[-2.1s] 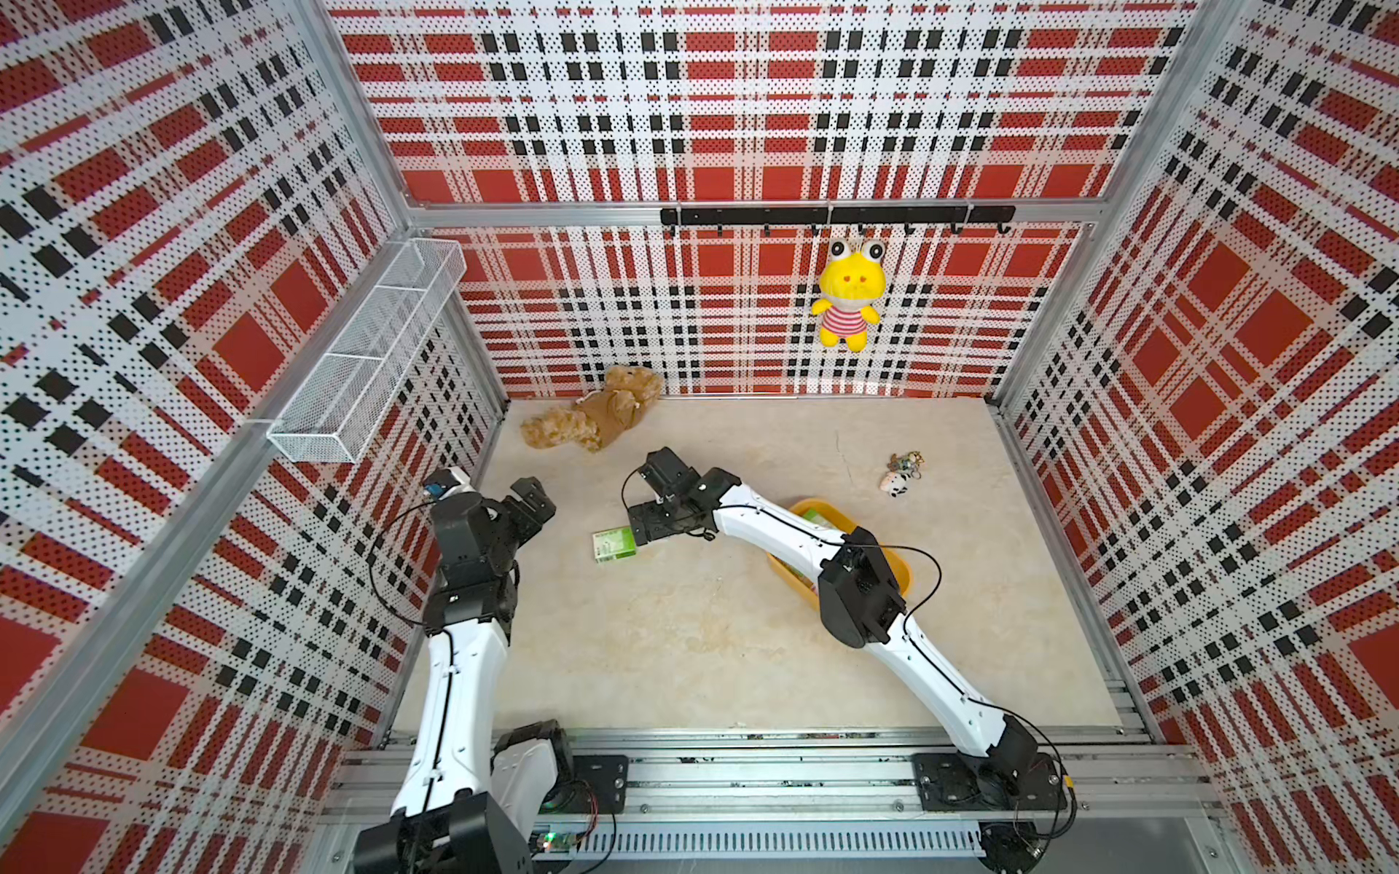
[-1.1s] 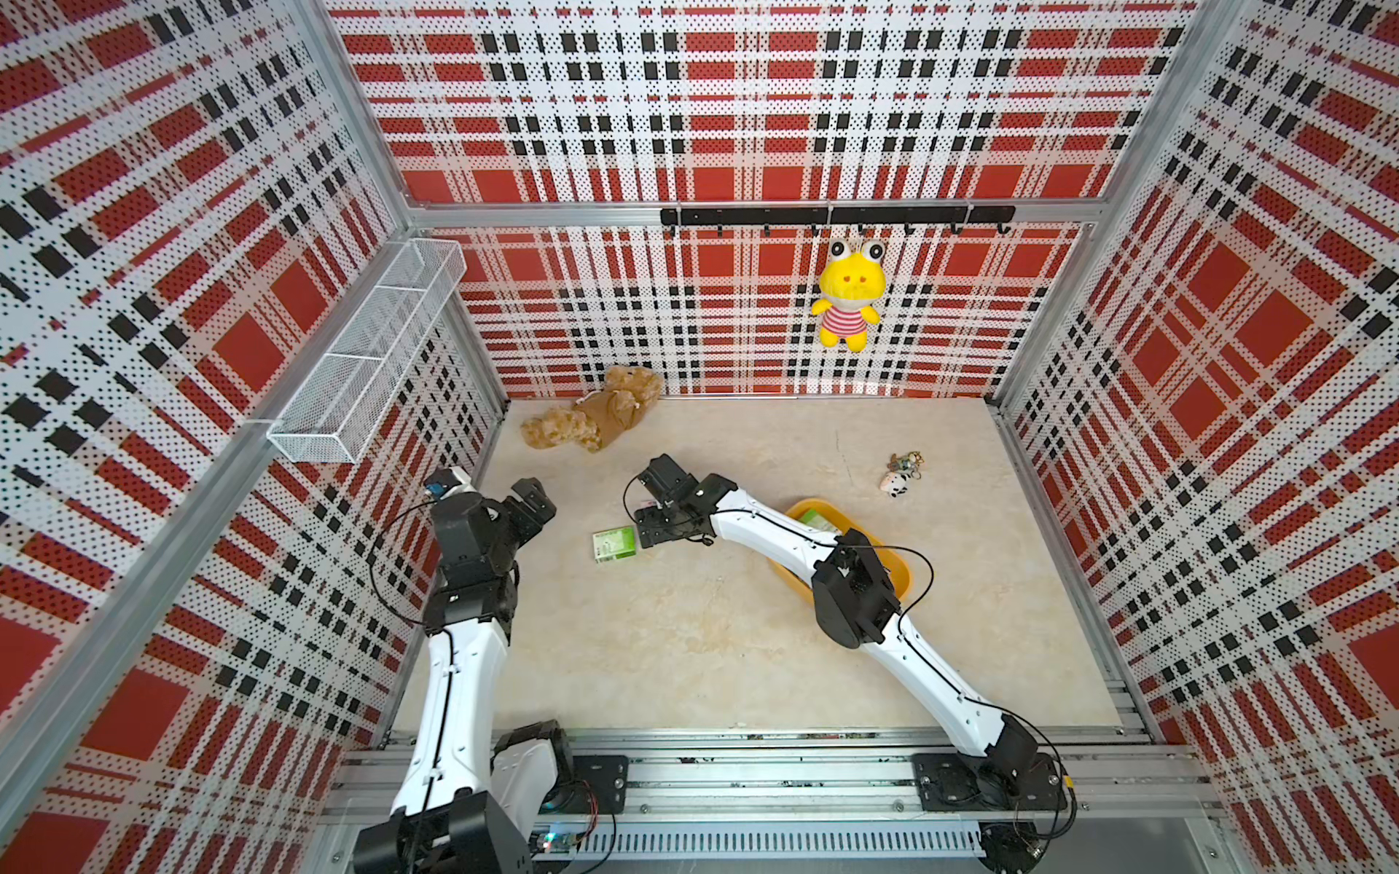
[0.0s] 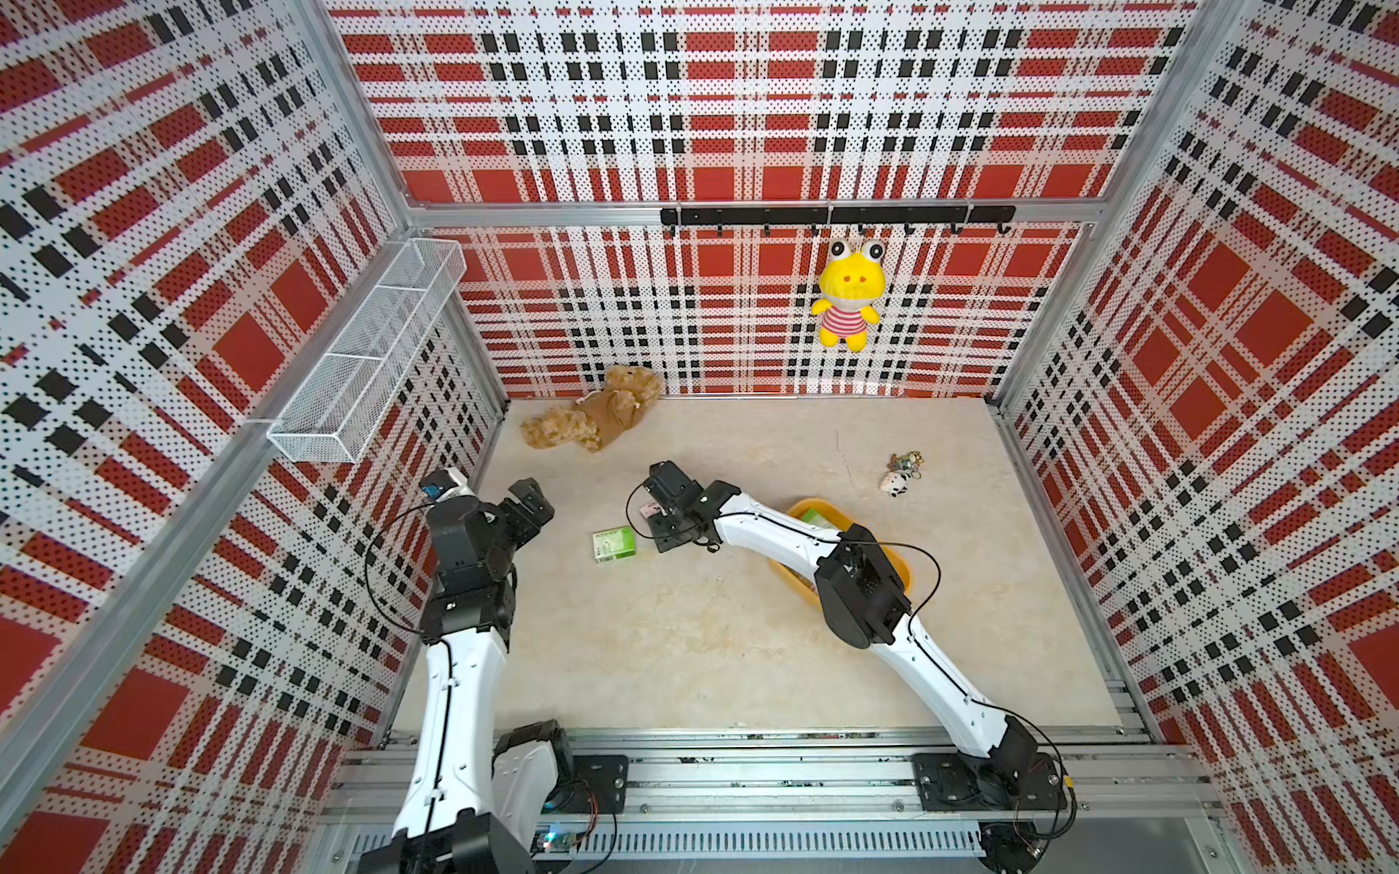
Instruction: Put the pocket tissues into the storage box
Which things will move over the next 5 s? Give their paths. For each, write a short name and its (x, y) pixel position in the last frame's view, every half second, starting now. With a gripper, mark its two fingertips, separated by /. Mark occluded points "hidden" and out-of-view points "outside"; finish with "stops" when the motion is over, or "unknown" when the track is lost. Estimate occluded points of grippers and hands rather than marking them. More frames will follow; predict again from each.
pink tissue pack: (656, 518) (687, 542) (723, 530) (836, 531) (854, 556) (859, 566) (864, 575) stops
robot's right gripper: (656, 536)/(679, 527) (685, 562)/(704, 551) (728, 558)/(749, 547) (839, 561)/(862, 554) (861, 580)/(885, 573) (858, 572)/(880, 562) (850, 576)/(874, 564) (845, 571)/(873, 556) (834, 550)/(874, 529) (785, 551)/(826, 528) (646, 540)/(684, 507)

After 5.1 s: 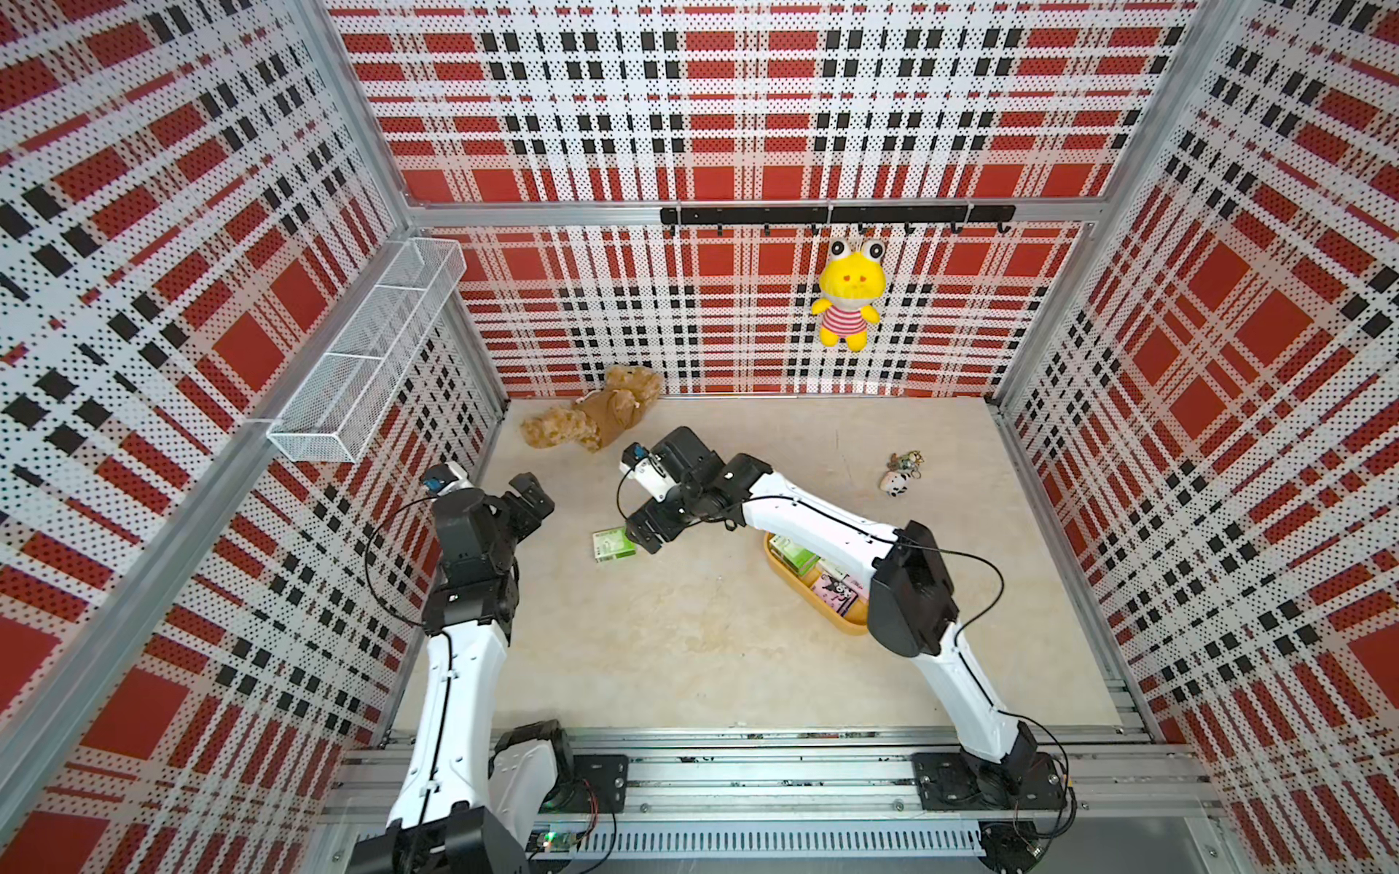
green tissue pack: (614, 542) (614, 542) (614, 542) (611, 542) (607, 543) (605, 541) (607, 536) (643, 516) (709, 519) (779, 544) (834, 565)
robot's right gripper: (628, 536)/(665, 502) (593, 566)/(620, 528) (592, 566)/(619, 527) (603, 581)/(629, 541) (592, 569)/(622, 529) (600, 571)/(626, 537) (605, 557)/(619, 540) (643, 535)/(655, 519) (751, 553)/(767, 536) (848, 576)/(868, 564) (838, 596)/(855, 583)

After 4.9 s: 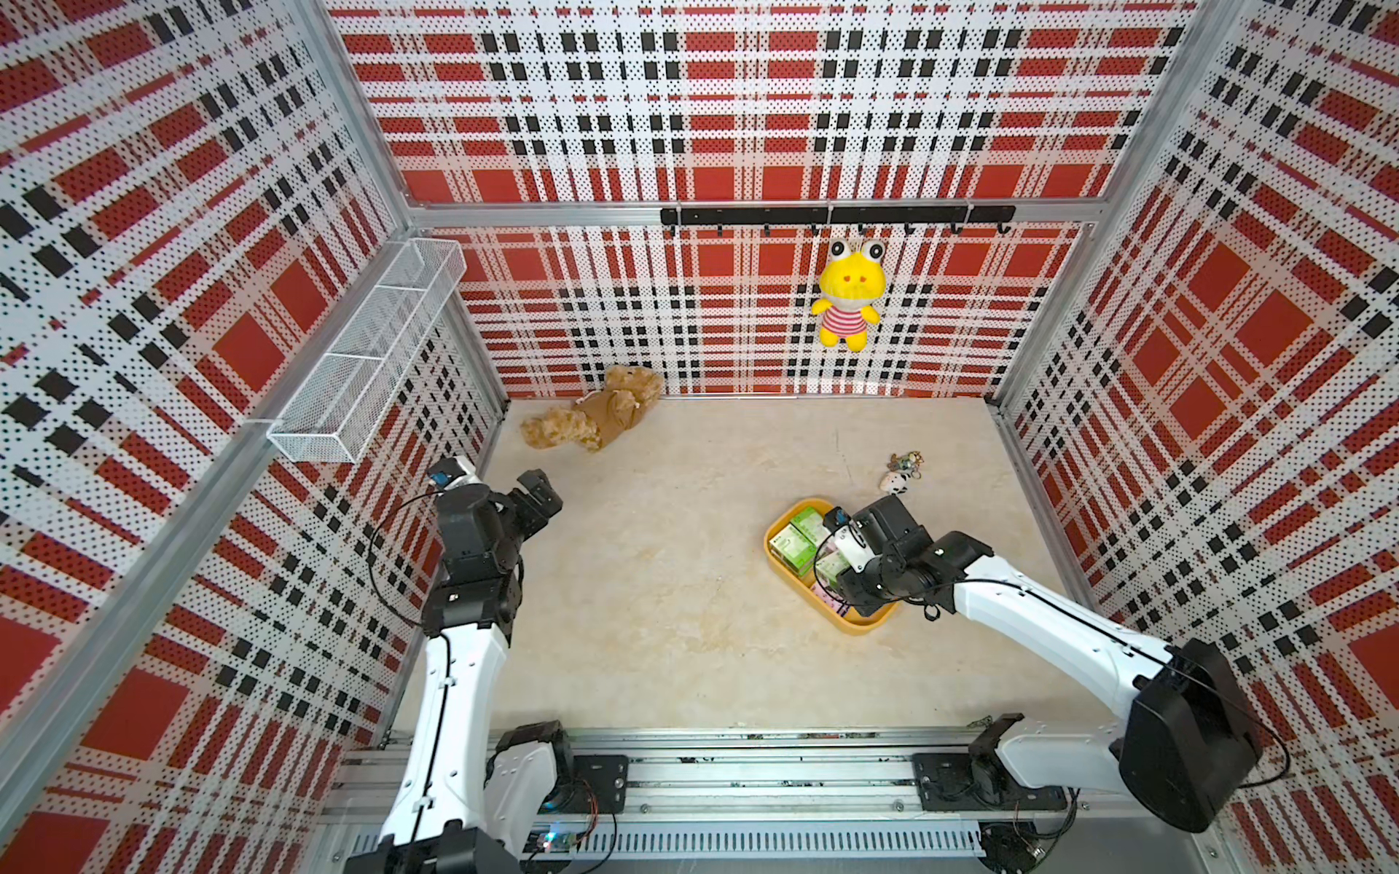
robot's left gripper: (493, 510)/(541, 474) (495, 515)/(542, 479) (495, 515)/(542, 480) (495, 516)/(542, 480) (513, 492)/(565, 462) (534, 484)/(587, 459) (532, 494)/(586, 474) (526, 509)/(581, 492) stops
robot's right gripper: (839, 592)/(857, 579) (831, 599)/(847, 586) (820, 592)/(845, 571) (804, 545)/(843, 515) (825, 467)/(881, 440) (932, 445)/(998, 445) (932, 484)/(991, 488) (938, 490)/(996, 496) (920, 504)/(973, 508) (911, 507)/(963, 506) (909, 510)/(962, 509)

